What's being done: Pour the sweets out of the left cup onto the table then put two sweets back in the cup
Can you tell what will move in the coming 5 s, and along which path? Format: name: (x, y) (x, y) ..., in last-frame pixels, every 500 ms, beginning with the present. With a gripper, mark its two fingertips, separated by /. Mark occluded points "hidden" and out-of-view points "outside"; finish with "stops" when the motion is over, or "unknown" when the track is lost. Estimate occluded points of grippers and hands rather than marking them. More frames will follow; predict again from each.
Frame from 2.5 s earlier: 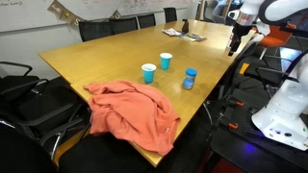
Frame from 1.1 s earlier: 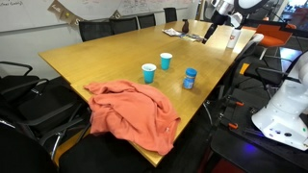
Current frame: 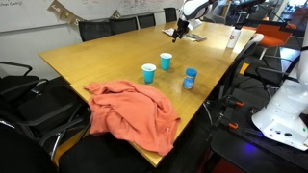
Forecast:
teal cup with white rim: (149, 73) (149, 73) (149, 73) (149, 73) (149, 73) (149, 73) (149, 73) (149, 73) (149, 73) (148, 73) (150, 66)
gripper: (180, 38)/(174, 42) (179, 39)/(173, 43) (178, 40)/(173, 43) (169, 45)/(164, 47) (165, 52)/(160, 55) (161, 57)/(158, 62) (159, 61)/(155, 66) (156, 62)/(152, 66) (153, 66)/(151, 67) (151, 67)/(150, 67) (150, 62)/(150, 62)

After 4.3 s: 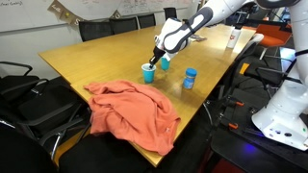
teal cup with white rim: (149, 73) (148, 71) (153, 56) (160, 43) (173, 36) (178, 38) (176, 42) (175, 43) (174, 42) (179, 43) (185, 43)
gripper: (151, 67)/(151, 67) (150, 65)/(150, 66) (153, 52)/(153, 52) (164, 36)/(163, 36) (177, 30)/(176, 30) (183, 33)/(183, 33) (179, 37)/(178, 38) (176, 36)/(176, 37) (174, 37)/(173, 38) (178, 37)/(177, 37) (186, 38)/(186, 39)

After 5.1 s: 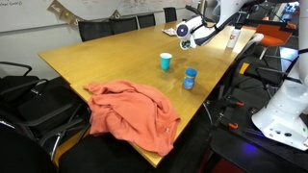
teal cup with white rim: (186, 44) (190, 46) (192, 49) (193, 49) (193, 46) (193, 43) (189, 39) (179, 34) (164, 39) (152, 52) (151, 61)
small wrapped sweet: (185, 45) hidden hidden hidden hidden hidden (183, 69) stops
small wrapped sweet: (185, 47) hidden hidden hidden hidden hidden (179, 73) stops
gripper: (187, 39)/(187, 39) (192, 41)/(192, 41) (192, 43)/(192, 44) (192, 43)/(192, 43) (192, 41)/(192, 42) (191, 39)/(191, 40) (191, 33)/(191, 33) (183, 26)/(183, 26) (166, 30)/(165, 30) (152, 48)/(152, 48) (153, 55)/(153, 55)

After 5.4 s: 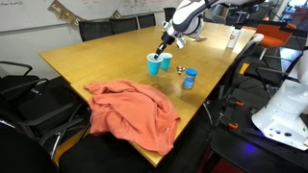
teal cup with white rim: (154, 64) (156, 69) (157, 71) stops
gripper: (155, 58)/(155, 58) (157, 63)/(157, 63) (159, 66)/(159, 67) (160, 58)/(157, 62) (165, 40)/(160, 44) (179, 34)/(174, 38) (188, 40)/(182, 44) (190, 49)/(185, 52) (191, 55)/(186, 59) (191, 62)/(186, 66) (190, 64)/(185, 68)

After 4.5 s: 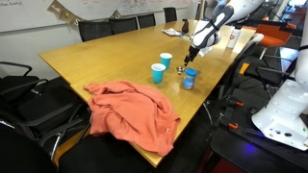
small wrapped sweet: (183, 69) (183, 69) (183, 69) (183, 69) (183, 69) (183, 69) (180, 63) (173, 52) (168, 52) (164, 58) (161, 65)
gripper: (191, 61)/(186, 65) (190, 64)/(185, 68) (190, 64)/(185, 68) (188, 65)/(183, 69) (188, 67)/(183, 71) (185, 68)/(183, 70) (183, 66)/(182, 66) (175, 50)/(174, 51) (166, 52)/(166, 53) (162, 63)/(161, 63) (162, 63)/(161, 66)

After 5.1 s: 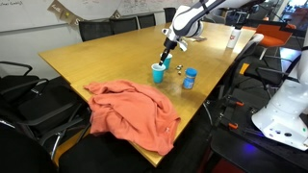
small wrapped sweet: (179, 73) (179, 73) (179, 73) (179, 73) (179, 73) (179, 73) (179, 73) (178, 72) (175, 70) (166, 65) (160, 63)
gripper: (162, 62)/(160, 65) (169, 46)/(166, 50) (186, 47)/(180, 52) (188, 60)/(182, 64) (189, 63)/(182, 67) (186, 68)/(179, 71) (184, 71)/(178, 74) (181, 73)/(178, 74) (177, 67)/(175, 68) (166, 58)/(164, 58) (161, 64)/(159, 64)

